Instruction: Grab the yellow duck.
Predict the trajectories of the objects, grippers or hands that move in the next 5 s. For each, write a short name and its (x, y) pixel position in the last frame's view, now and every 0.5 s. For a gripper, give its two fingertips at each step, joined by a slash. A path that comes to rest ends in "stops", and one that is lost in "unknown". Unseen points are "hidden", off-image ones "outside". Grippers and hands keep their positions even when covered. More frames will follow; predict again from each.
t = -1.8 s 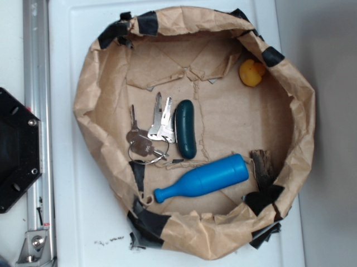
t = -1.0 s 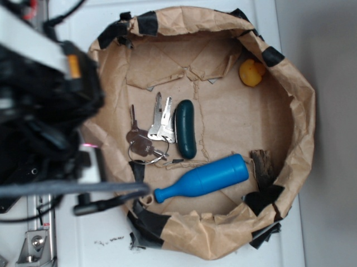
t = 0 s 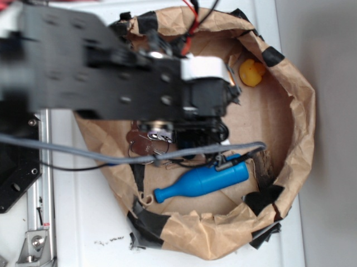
robot's right gripper: (196, 73)/(218, 122) (216, 69)/(241, 111) (210, 52)/(238, 92) (210, 52)/(238, 93) (221, 46)/(247, 88) (224, 37)/(248, 79) (233, 28)/(257, 69) (244, 22)/(263, 66) (250, 22)/(266, 67) (255, 29)/(266, 59) (254, 29)/(264, 59)

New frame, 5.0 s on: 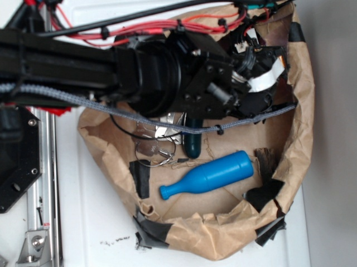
robot's right gripper: (254, 29)/(264, 59) (227, 48)/(235, 74) (221, 67)/(224, 84) (224, 72)/(227, 91) (215, 57)/(229, 101) (223, 49)/(244, 97) (220, 35)/(244, 79) (218, 29)/(245, 70) (232, 36)/(254, 80) (237, 32)/(258, 76) (245, 41)/(258, 71)

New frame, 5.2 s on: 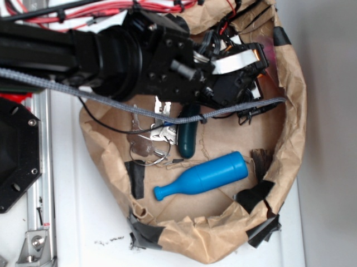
robot's right gripper: (245, 44)/(256, 69) (245, 45)/(255, 69) (228, 85)/(233, 100) (219, 79)/(227, 100) (224, 53)/(243, 96) (232, 46)/(252, 90) (229, 31)/(251, 74) (241, 25)/(262, 67) (250, 32)/(264, 63) (239, 39)/(251, 68) (220, 64)/(234, 96)

